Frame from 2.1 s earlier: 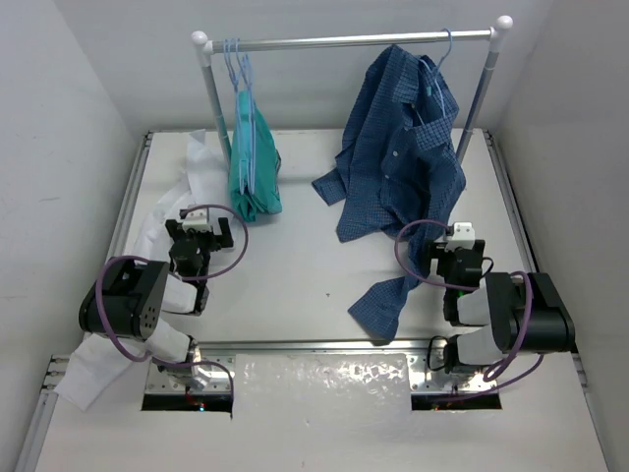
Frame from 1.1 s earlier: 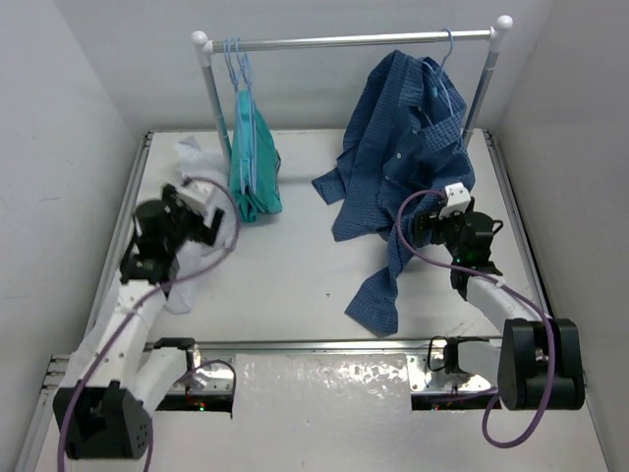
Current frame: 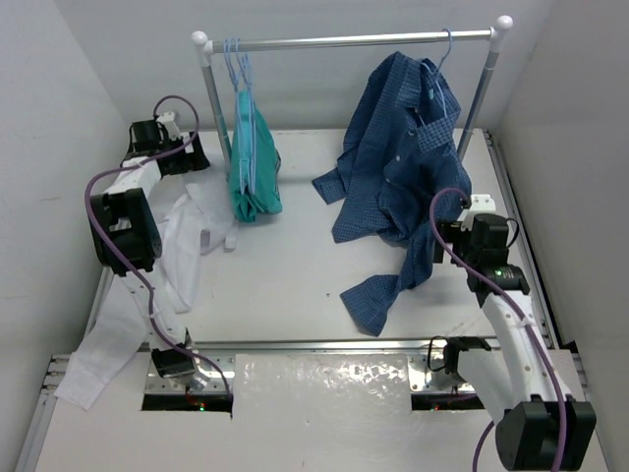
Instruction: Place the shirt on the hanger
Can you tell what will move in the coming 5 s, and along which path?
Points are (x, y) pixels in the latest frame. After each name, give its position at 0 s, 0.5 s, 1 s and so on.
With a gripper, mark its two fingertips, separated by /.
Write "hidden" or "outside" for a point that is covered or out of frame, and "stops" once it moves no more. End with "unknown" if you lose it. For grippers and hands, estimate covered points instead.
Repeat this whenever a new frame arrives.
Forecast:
white shirt: (155, 267) (150, 255) (144, 241) (155, 260) (181, 278) (185, 279) (187, 279) (190, 279) (197, 279) (242, 287) (242, 287)
robot's left gripper: (181, 168)/(208, 163) (197, 163)/(197, 163) (125, 112)/(125, 112) (176, 213)/(176, 213) (215, 273)/(215, 273) (250, 282)/(250, 282) (266, 290)/(266, 290) (270, 280)/(270, 280) (261, 253)/(275, 283) (250, 250)/(264, 276) (251, 254)/(267, 281)
robot's right gripper: (440, 245)/(476, 245) (437, 233)/(475, 227) (413, 216)/(446, 203) (395, 216)/(421, 200) (374, 243)/(400, 229) (331, 261)/(344, 255) (269, 264)/(290, 255) (269, 269)/(272, 267) (311, 281)/(311, 281) (354, 296)/(372, 271) (316, 288)/(331, 267)

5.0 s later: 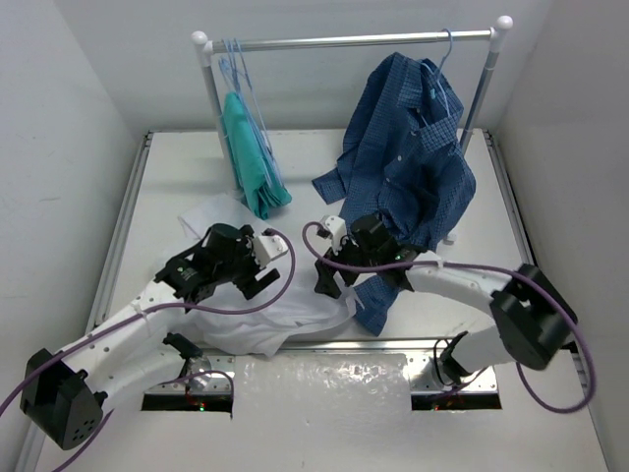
white shirt: (242, 287) (242, 287) (243, 280) (250, 274) (252, 282) stops
light blue wire hanger: (258, 116) (257, 118) (257, 118) (258, 118) (255, 118) (256, 117) (257, 117) (260, 114) (265, 107) (265, 106) (274, 88)
robot's left gripper: (251, 254)/(267, 281) (251, 270)/(261, 295) (261, 236)/(261, 236) (262, 221)/(262, 221) (264, 247)/(264, 247) (258, 248)/(258, 248) (255, 250)/(255, 250) (255, 248)/(255, 248) stops
robot's right gripper: (316, 288)/(331, 267) (333, 290)/(350, 278) (345, 259)/(345, 259) (345, 232)/(352, 226) (303, 142)/(325, 129) (245, 103)/(263, 97) (247, 102)/(258, 99) (251, 104)/(260, 102) (261, 105)/(266, 104) (258, 103)/(258, 103) (271, 80)/(271, 80)

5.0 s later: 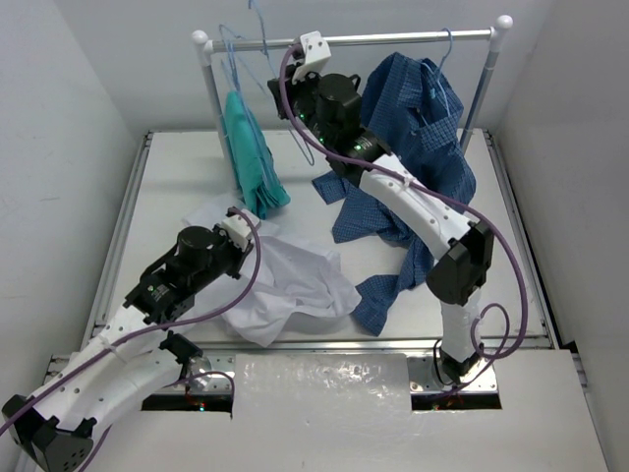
light blue wire hanger: (272, 87) (298, 111) (349, 189) (370, 261) (373, 258) (363, 263) (342, 266) (322, 258) (321, 266) (321, 269) (319, 271)
robot's left gripper: (251, 246)/(251, 246) (254, 244)/(254, 244) (260, 235)/(260, 235) (267, 229)/(267, 229) (266, 230)/(266, 230) (270, 227)/(270, 227) (272, 226)/(272, 226) (289, 226)/(289, 226) (285, 234)/(293, 264) (265, 235)/(273, 267) (288, 244)/(290, 264)
robot's right gripper: (270, 79)/(270, 79) (302, 109)/(302, 109) (353, 191)/(353, 191) (358, 269)/(358, 269) (367, 259)/(367, 259) (366, 264)/(366, 264) (338, 266)/(338, 266) (318, 257)/(318, 257) (317, 265)/(317, 265) (316, 269)/(316, 269) (318, 273)/(318, 273)

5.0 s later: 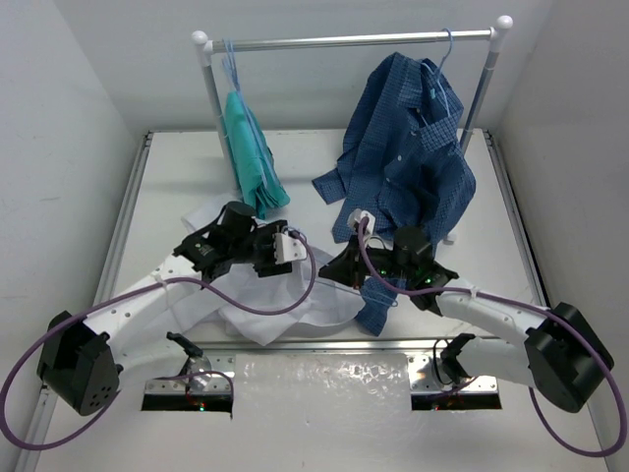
light blue wire hanger: (319, 271) (309, 266) (293, 256) (285, 242) (284, 237) (284, 237) (284, 237) (283, 244) (277, 253) (279, 244) (289, 256)
robot's left gripper: (288, 244)/(290, 264) (296, 261)/(296, 262) (277, 255)/(277, 255) (271, 247)/(271, 247) (271, 243)/(271, 243) (270, 243)/(270, 243) (270, 243)/(270, 243) (267, 247)/(267, 247) (252, 248)/(252, 248) (266, 246)/(266, 246) (273, 253)/(273, 253)
robot's right gripper: (318, 273)/(318, 273) (310, 265)/(310, 265) (338, 231)/(364, 214) (371, 257)/(381, 256) (338, 275)/(355, 270) (326, 273)/(342, 268) (322, 268)/(339, 263) (360, 259)/(360, 259) (369, 233)/(369, 233) (302, 276)/(309, 263) (300, 250)/(301, 246)

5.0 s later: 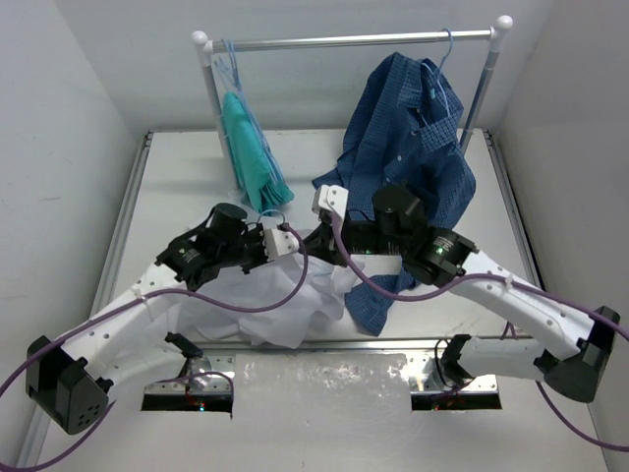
white shirt: (255, 281) (258, 284) (262, 285) (270, 288) (275, 289) (278, 288) (275, 288) (271, 288) (271, 288) (270, 289) (270, 294)
light blue wire hanger: (289, 256) (292, 258) (299, 256) (310, 257) (319, 258) (325, 259) (318, 262) (312, 265) stops
robot's left gripper: (274, 253)/(274, 253) (278, 253)/(278, 253) (276, 250)/(277, 254) (263, 249)/(263, 250) (248, 244)/(251, 258) (244, 258)/(244, 259) (231, 255)/(232, 259) (258, 241)/(259, 261) (258, 244)/(263, 262) stops
robot's right gripper: (299, 249)/(300, 248) (305, 262)/(308, 253) (305, 256)/(305, 256) (334, 255)/(334, 255) (351, 255)/(351, 255) (353, 259)/(353, 259) (354, 260)/(354, 260) (342, 262)/(345, 255) (326, 263)/(341, 251) (325, 261)/(328, 258) (337, 272)/(337, 272)

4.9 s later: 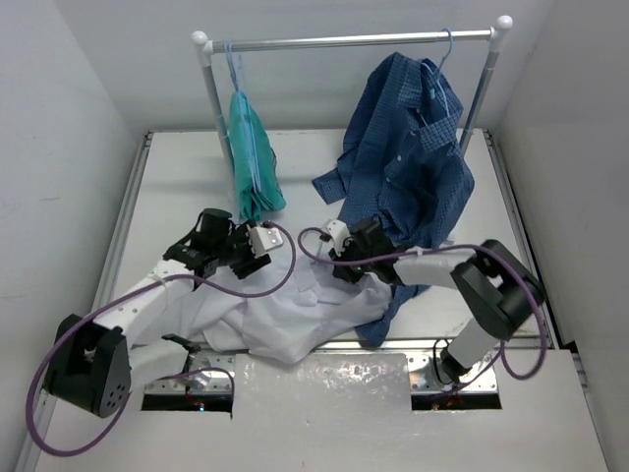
white shirt: (270, 294) (270, 294) (270, 294) (269, 286) (269, 282) (268, 279) (263, 257) (264, 254) (270, 261) (272, 264) (272, 266)
light blue wire hanger: (310, 267) (312, 264) (312, 264) (313, 248) (310, 238) (308, 233) (310, 192) (313, 191) (316, 203) (317, 207) (315, 211)
robot's left gripper: (255, 247)/(262, 264) (272, 241)/(278, 269) (293, 260)/(294, 270) (293, 250)/(293, 250) (284, 240)/(284, 240) (284, 237)/(284, 237) (285, 189)/(285, 189) (292, 189)/(292, 190) (298, 207)/(298, 207) (300, 213)/(300, 213) (299, 217)/(299, 217)
robot's right gripper: (335, 273)/(335, 273) (332, 264)/(332, 264) (334, 266)/(334, 266) (332, 251)/(347, 233) (361, 233)/(386, 225) (364, 247)/(364, 247) (326, 207)/(326, 207) (307, 237)/(319, 217) (350, 179)/(353, 169) (333, 217)/(334, 210) (331, 217)/(332, 208)

